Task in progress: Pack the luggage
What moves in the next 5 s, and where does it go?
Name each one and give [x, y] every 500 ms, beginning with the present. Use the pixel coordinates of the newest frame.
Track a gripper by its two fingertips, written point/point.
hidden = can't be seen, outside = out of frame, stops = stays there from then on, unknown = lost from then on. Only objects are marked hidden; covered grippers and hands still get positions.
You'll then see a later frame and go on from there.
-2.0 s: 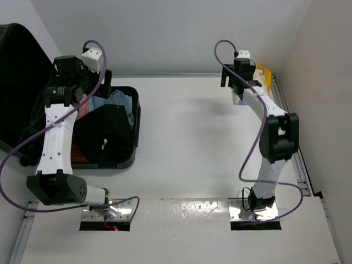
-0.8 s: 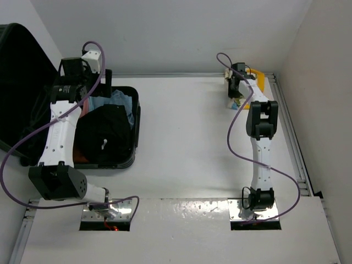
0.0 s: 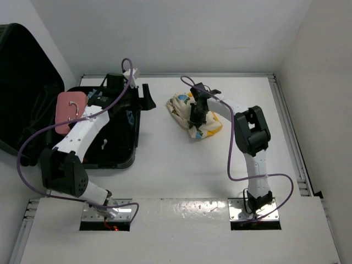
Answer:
cream and yellow dinosaur-print garment: [194, 115] [197, 118] [198, 120] [199, 121] [194, 115] [182, 105] [149, 85] [112, 111] [113, 113] [113, 118] [112, 124]
robot's left gripper: [140, 106]/[156, 106] [160, 116]/[176, 113] [170, 128]/[185, 123] [182, 125]/[196, 119] [187, 123]/[194, 120] [185, 114]/[187, 114] [140, 81]/[142, 81] [102, 117]/[104, 117] [105, 122]/[107, 123] [99, 122]/[100, 123] [104, 130]/[105, 132]
robot's right gripper: [191, 128]/[191, 128] [183, 117]/[192, 120] [208, 111]/[216, 114] [206, 123]/[214, 125] [200, 127]/[207, 130] [204, 118]/[210, 121] [211, 114]/[216, 117] [203, 115]/[208, 117] [202, 116]/[207, 119] [201, 117]/[207, 120] [197, 119]/[203, 121]

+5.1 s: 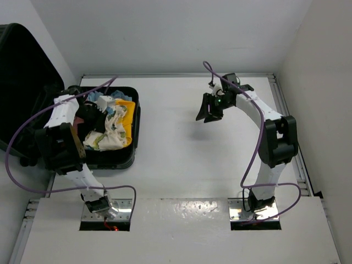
robot's left gripper: [104, 132]/[105, 133] [99, 123]/[105, 126] [72, 87]/[90, 97] [127, 113]/[130, 118] [131, 121]/[133, 124] [129, 118]/[135, 123] [123, 105]/[127, 110] [127, 130]/[129, 135] [129, 134]/[131, 139] [128, 131]/[131, 137] [118, 115]/[122, 122]

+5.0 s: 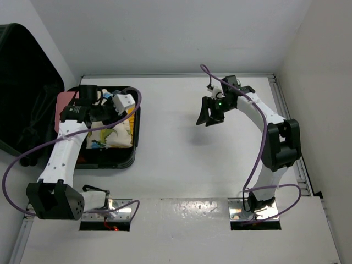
black hard-shell suitcase: [62, 108] [62, 108] [62, 108] [62, 108] [62, 108] [62, 108] [62, 108] [65, 107] [83, 119] [87, 123] [87, 123]
robot's left gripper: [118, 115]/[122, 122] [125, 136]/[127, 143] [127, 143]/[129, 149] [116, 85]/[127, 99] [32, 62]/[55, 71] outside/[1, 53] outside outside [148, 56]/[159, 74] [136, 56]/[155, 69] [27, 103]/[48, 102]
robot's right gripper: [198, 124]/[205, 125] [197, 124]/[205, 125] [198, 124]/[205, 125] [197, 125]/[204, 126] [193, 124]/[201, 125] [191, 125]/[198, 125] [190, 125]/[198, 125] [190, 124]/[197, 125] [190, 125]/[198, 125] [185, 121]/[192, 119] [186, 123]/[192, 122]

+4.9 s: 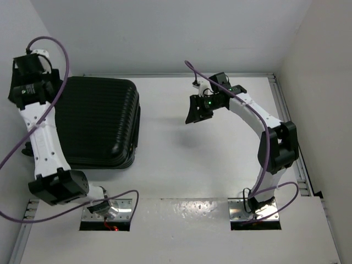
black hard-shell suitcase: [87, 123] [87, 123] [89, 122] [100, 114] [124, 92] [126, 90] stops
robot's left gripper: [29, 96]/[51, 95] [26, 129]/[41, 129] [35, 125]/[44, 127] [58, 121]/[63, 122] [83, 135]/[88, 135] [88, 124]/[96, 122] [64, 108]/[71, 106] [58, 102]/[66, 101] [70, 94]/[82, 96] [79, 116]/[89, 118] [85, 122]/[93, 128]
robot's right gripper: [186, 122]/[193, 122] [185, 122]/[191, 121] [186, 125]/[192, 124] [198, 126]/[205, 125] [195, 131]/[201, 127] [188, 126]/[194, 120] [176, 130]/[181, 124] [175, 131]/[181, 125] stops

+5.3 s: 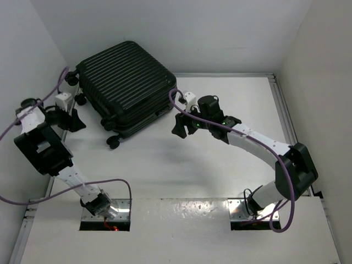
black hard-shell suitcase: [126, 90] [126, 90] [126, 90] [126, 90] [127, 89] [134, 89] [145, 89] [155, 89] stops
robot's left gripper: [77, 120]/[87, 125] [86, 116]/[96, 128] [91, 122]/[100, 135] [108, 116]/[115, 130] [114, 120]/[121, 128] [128, 121]/[134, 127] [168, 118]/[178, 129] [146, 76]/[165, 86] [94, 96]/[114, 93] [131, 132]/[138, 134] [155, 134]/[164, 133]
robot's right gripper: [172, 131]/[180, 124] [173, 131]/[181, 124] [174, 132]/[182, 124] [175, 132]/[183, 124] [176, 131]/[184, 123] [179, 132]/[187, 124] [197, 126]/[210, 119] [191, 131]/[199, 125] [162, 142]/[163, 141] [179, 131]/[181, 130] [206, 119]/[208, 118]

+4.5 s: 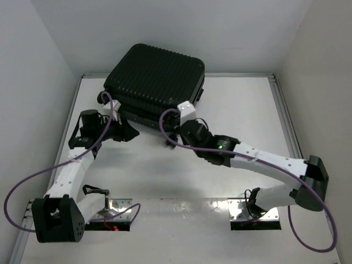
robot's left gripper: [133, 132]/[140, 133] [156, 133]/[164, 132] [161, 128]/[166, 126] [167, 126]/[167, 126] [169, 130]/[169, 130] [164, 129]/[164, 129] [175, 138]/[175, 138] [190, 136]/[190, 136] [188, 141]/[201, 154] [137, 104]/[157, 106] [101, 114]/[118, 109]
robot's right gripper: [181, 129]/[184, 128] [206, 119]/[208, 119] [205, 120]/[208, 119] [206, 120]/[208, 119] [206, 120]/[208, 119] [206, 120]/[209, 119] [220, 114]/[223, 114] [236, 115]/[238, 116] [225, 112]/[233, 114] [207, 136]/[216, 136] [193, 152]/[199, 148]

